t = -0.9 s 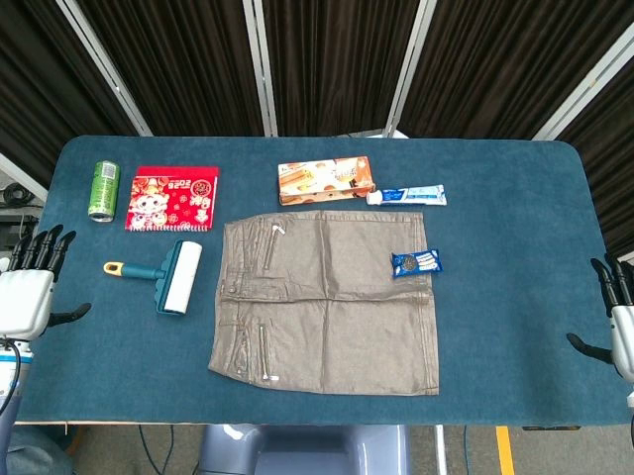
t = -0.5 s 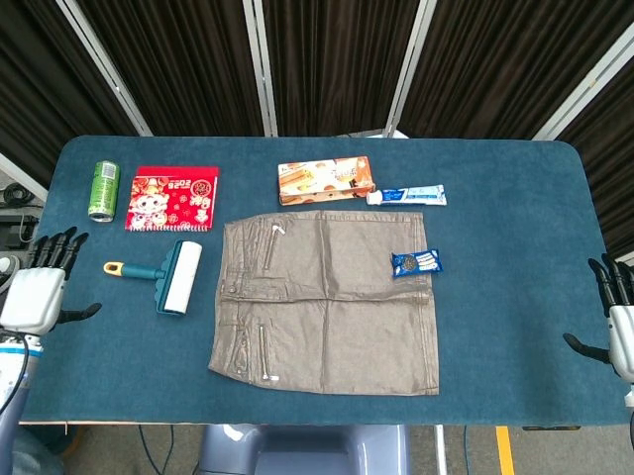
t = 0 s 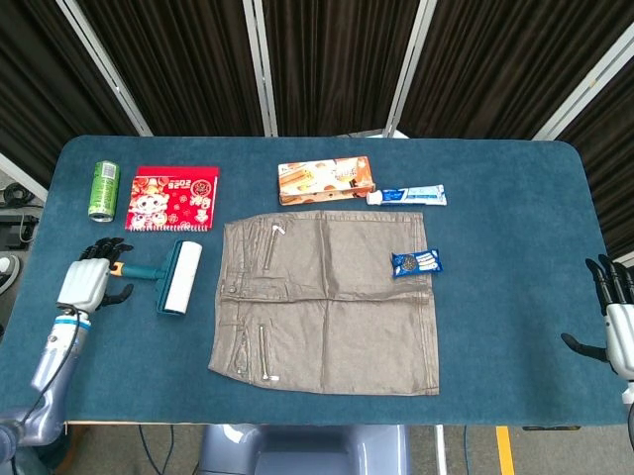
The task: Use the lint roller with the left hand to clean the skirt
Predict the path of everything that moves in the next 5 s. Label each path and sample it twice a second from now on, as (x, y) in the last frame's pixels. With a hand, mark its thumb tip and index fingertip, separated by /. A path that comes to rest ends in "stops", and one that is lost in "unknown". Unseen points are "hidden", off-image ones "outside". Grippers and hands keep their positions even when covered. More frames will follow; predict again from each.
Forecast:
teal lint roller: (163, 276) (164, 276) (168, 277) (172, 273) (181, 264) (212, 254) (246, 259) (284, 272) (330, 295) (335, 301) (280, 270)
left robot hand: (132, 286)/(133, 247) (156, 285)/(158, 256) (160, 282)/(163, 263) (162, 278)/(166, 263) (167, 270)/(171, 254) (200, 259)/(208, 240) (235, 265)/(247, 241) (277, 278)/(290, 254) (325, 301)/(340, 279) (330, 307)/(346, 286) (275, 277)/(289, 255)
right robot hand: (562, 334)/(586, 259) (559, 335)/(582, 260) (558, 335)/(580, 261) (556, 336)/(579, 261) (555, 336)/(578, 261) (558, 335)/(582, 260) (567, 332)/(595, 258) (575, 330)/(609, 257) (582, 330)/(620, 256) (586, 331)/(624, 256) (582, 332)/(619, 257)

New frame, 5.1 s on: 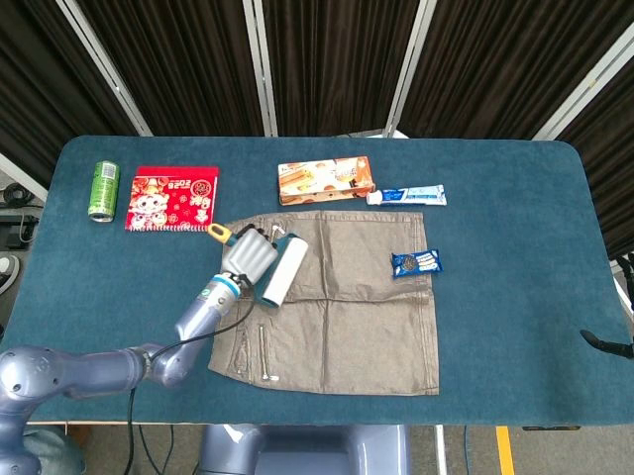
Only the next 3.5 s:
teal lint roller: (266, 262) (255, 261) (300, 287) (317, 301) (284, 282) (225, 262) (188, 253) (180, 268)
left robot hand: (262, 269)/(275, 247) (250, 267)/(263, 245) (296, 293)/(311, 272) (314, 307)/(328, 288) (280, 288)/(295, 269) (221, 268)/(234, 247) (183, 261)/(194, 238) (175, 272)/(183, 244)
right robot hand: (580, 332)/(617, 257) (575, 331)/(607, 256) (580, 332)/(616, 257) (585, 332)/(623, 257) (583, 332)/(621, 257) (579, 333)/(615, 258) (574, 335)/(607, 259) (569, 338)/(599, 261)

